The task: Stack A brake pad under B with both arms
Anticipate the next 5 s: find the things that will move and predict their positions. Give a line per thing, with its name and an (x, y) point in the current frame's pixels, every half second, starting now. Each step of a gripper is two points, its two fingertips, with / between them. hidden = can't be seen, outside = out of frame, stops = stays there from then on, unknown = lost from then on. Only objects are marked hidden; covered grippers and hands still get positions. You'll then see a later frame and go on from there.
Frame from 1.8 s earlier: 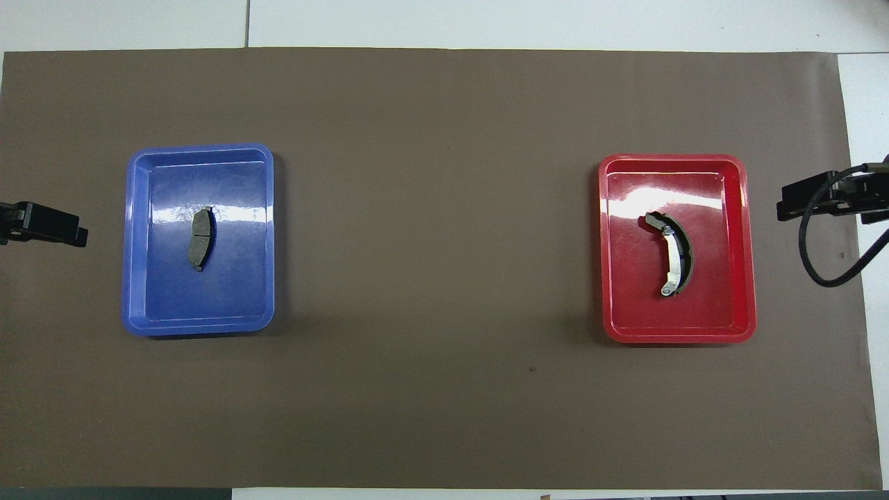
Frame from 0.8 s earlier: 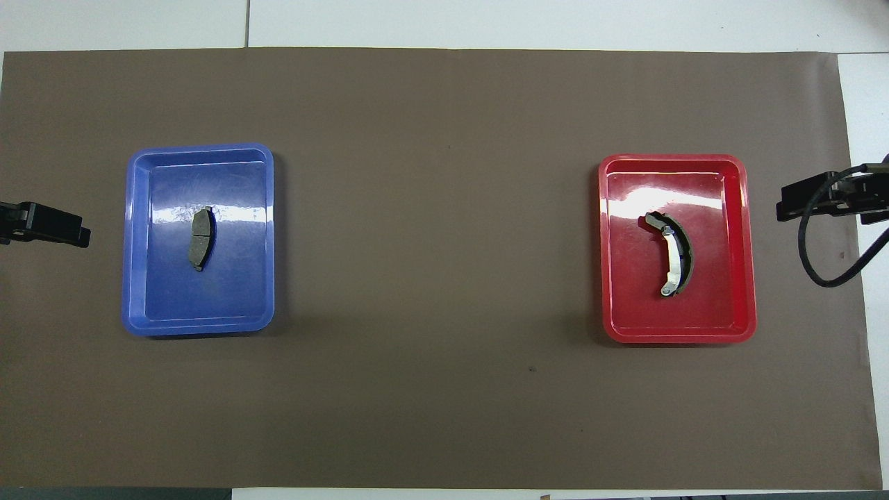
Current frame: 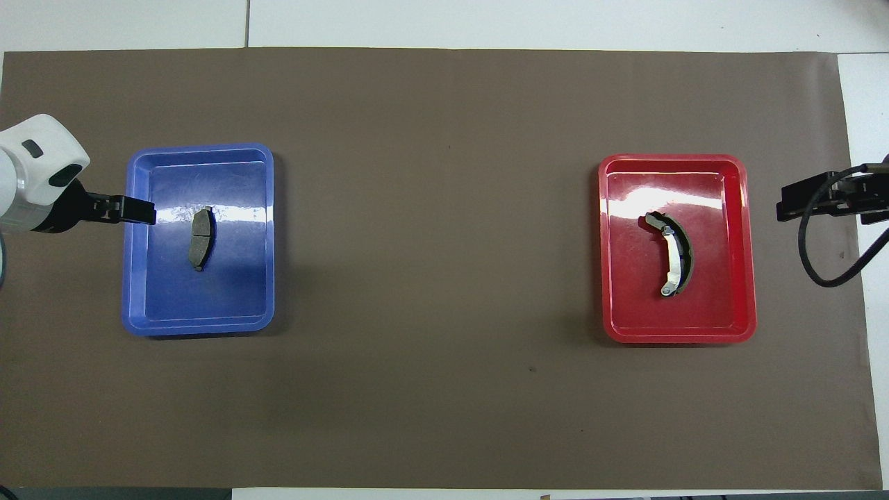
small grey brake pad: (201, 239) (201, 239) (201, 239) (201, 239) (205, 233) (240, 222) (336, 224) (406, 225) (415, 224) (424, 224) (426, 224)
curved black and silver brake shoe: (672, 253) (672, 253) (672, 253) (672, 253) (672, 253) (672, 253) (671, 254) (666, 250) (646, 239) (625, 229) (545, 220)
robot's left gripper: (144, 213)/(82, 211) (196, 218)/(143, 214) (214, 240)/(166, 235) (218, 238)/(183, 233) (205, 232)/(184, 229) (241, 212)/(220, 210) (341, 215)/(320, 214) (419, 217)/(400, 217) (442, 216)/(404, 216) (413, 207)/(361, 209) (283, 199)/(221, 200)
robot's right gripper: (865, 213)/(785, 211) (863, 215)/(784, 212) (792, 232)/(727, 230) (724, 236)/(673, 244) (707, 244)/(659, 254) (700, 250)/(657, 259) (687, 253)/(665, 256) (692, 251)/(669, 252) (704, 236)/(680, 238) (657, 230)/(632, 229) (568, 230)/(543, 224)

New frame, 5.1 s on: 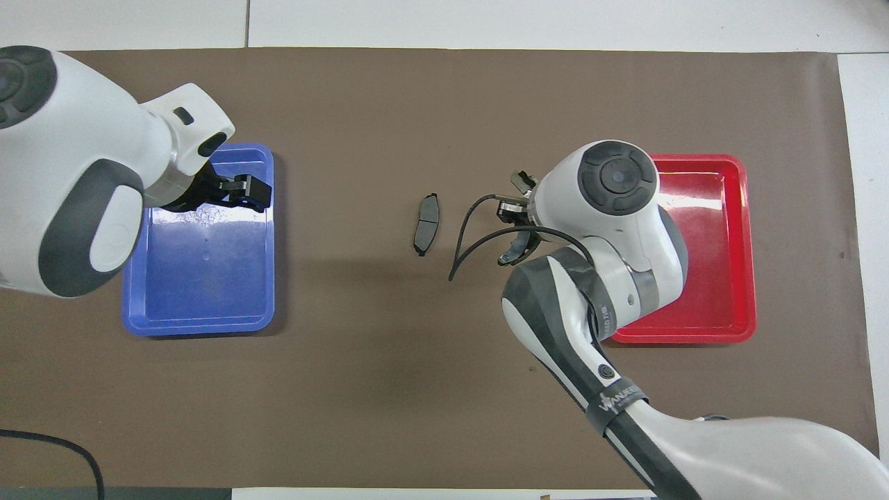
curved black and silver brake shoe: (525, 218) (459, 215) hidden hidden hidden hidden (429, 224) stops
robot's left gripper: (255, 201)/(193, 200) (169, 208)/(103, 207) (82, 207)/(9, 204) (58, 218)/outside stops
robot's right gripper: (547, 228)/(523, 222) (479, 217)/(456, 210) (453, 227)/(431, 222) (448, 230)/(426, 225) (449, 232)/(428, 228) (451, 232)/(429, 227) (450, 229)/(429, 224) (451, 228)/(429, 223) (461, 227)/(418, 218) (531, 186)/(479, 170) (711, 174)/(644, 163)

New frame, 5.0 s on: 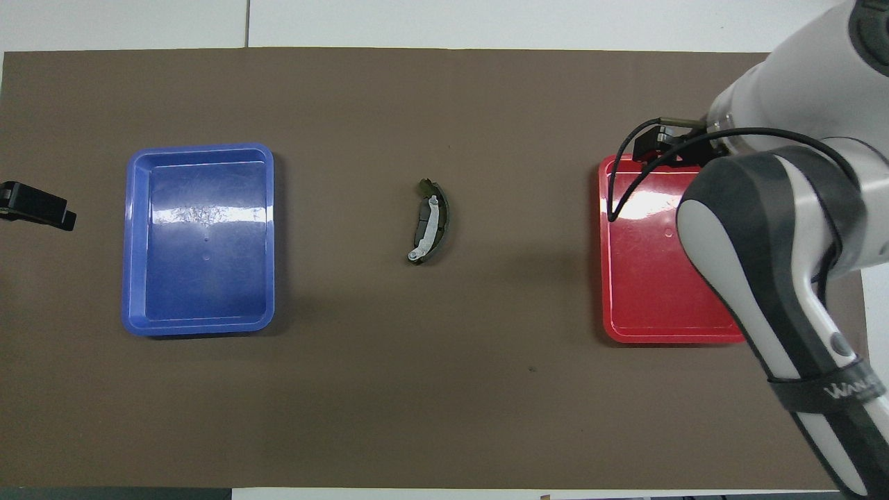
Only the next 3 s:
robot's right gripper: (718, 175)/(650, 164) (831, 207)/(756, 197) (866, 222)/(784, 212) (868, 213)/(785, 212) (866, 215)/(784, 215) stops

